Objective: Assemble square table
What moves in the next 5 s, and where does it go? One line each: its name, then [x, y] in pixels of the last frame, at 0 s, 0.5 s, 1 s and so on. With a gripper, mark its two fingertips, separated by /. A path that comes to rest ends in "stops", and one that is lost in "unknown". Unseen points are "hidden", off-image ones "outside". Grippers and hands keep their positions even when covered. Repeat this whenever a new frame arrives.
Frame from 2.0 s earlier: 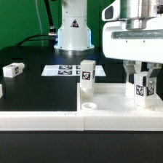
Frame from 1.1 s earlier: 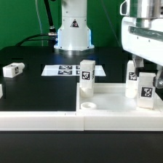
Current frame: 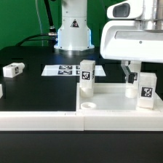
gripper: [134, 83]/outside [140, 84]/outside [146, 84]/[155, 88] [154, 86]/[156, 89] [144, 86]/outside [135, 87]/outside [136, 88]/outside [143, 87]/[157, 89] [149, 87]/[150, 90] [146, 87]/[150, 91] [135, 87]/[159, 93]

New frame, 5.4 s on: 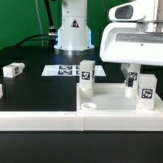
white table leg: [146, 93] [147, 93] [147, 93] [146, 93] [143, 93] [142, 93] stops
white square tabletop: [117, 98] [118, 98] [118, 98] [117, 98] [115, 98] [114, 98] stops
gripper: [132, 86]/outside [141, 88]/[157, 90] [140, 87]/[151, 90] [146, 87]/[148, 91] [143, 87]/[140, 91] [143, 85]/[140, 91] [130, 63]/[127, 66] [127, 62]/[127, 65] [90, 50]/[97, 49] [84, 51]/[100, 50] [28, 56]/[48, 57]

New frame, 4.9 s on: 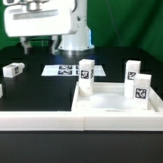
white table leg: [13, 70] [13, 70] [13, 70] [13, 70] [13, 70] [13, 70] [13, 70] [13, 70] [15, 63] [16, 56] [20, 53]
gripper: [38, 54]/[59, 54] [24, 59]/[44, 59] [13, 57]/[31, 56] [13, 61]/[30, 60] [0, 64]/[17, 63] [1, 66]/[17, 65] [6, 69]/[21, 69] [10, 69]/[16, 69] [10, 69]/[16, 69] [14, 50]/[22, 49] [13, 54]/[22, 53]

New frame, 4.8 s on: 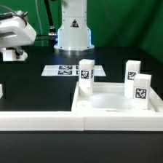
white table leg: [15, 55] [28, 49] [36, 47] [44, 45] [61, 49] [81, 62] [81, 66] [83, 75] [84, 82] [86, 83] [86, 82]
gripper: [10, 56]/[19, 55] [24, 50]/[35, 49] [21, 53]/[33, 53] [47, 39]/[61, 39] [48, 44]/[61, 44] [79, 58]/[94, 58] [75, 62]/[89, 63] [77, 73]/[91, 74] [77, 79]/[92, 80] [80, 79]/[95, 80] [81, 78]/[96, 79]

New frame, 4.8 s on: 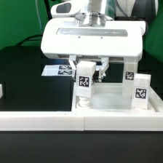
white table leg: [86, 83] [86, 79] [84, 83] [84, 87] [83, 88] [83, 88] [82, 88] [80, 88] stops
gripper: [80, 79]/[94, 81] [80, 76]/[95, 77] [78, 79]/[93, 80] [79, 84]/[93, 85] [72, 85]/[99, 87] [69, 84]/[101, 87] [62, 78]/[94, 79] [52, 69]/[85, 65] [54, 74]/[85, 68] [66, 79]/[95, 72] [67, 79]/[96, 75]

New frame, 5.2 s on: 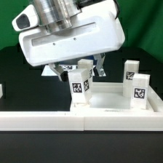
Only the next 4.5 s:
white table leg: [140, 93] [140, 93] [146, 92] [146, 93] stops
white table leg: [80, 88] [80, 88] [85, 89] [87, 90] [89, 90] [89, 90] stops
white square tabletop: [112, 98] [112, 98] [117, 97] stops
gripper: [67, 81]/[96, 77] [72, 81]/[91, 78] [79, 81]/[91, 80] [87, 81]/[91, 84] [97, 81]/[98, 85] [86, 80]/[108, 83] [74, 82]/[105, 80] [73, 84]/[106, 81] [81, 83]/[96, 83] [82, 82]/[87, 84]

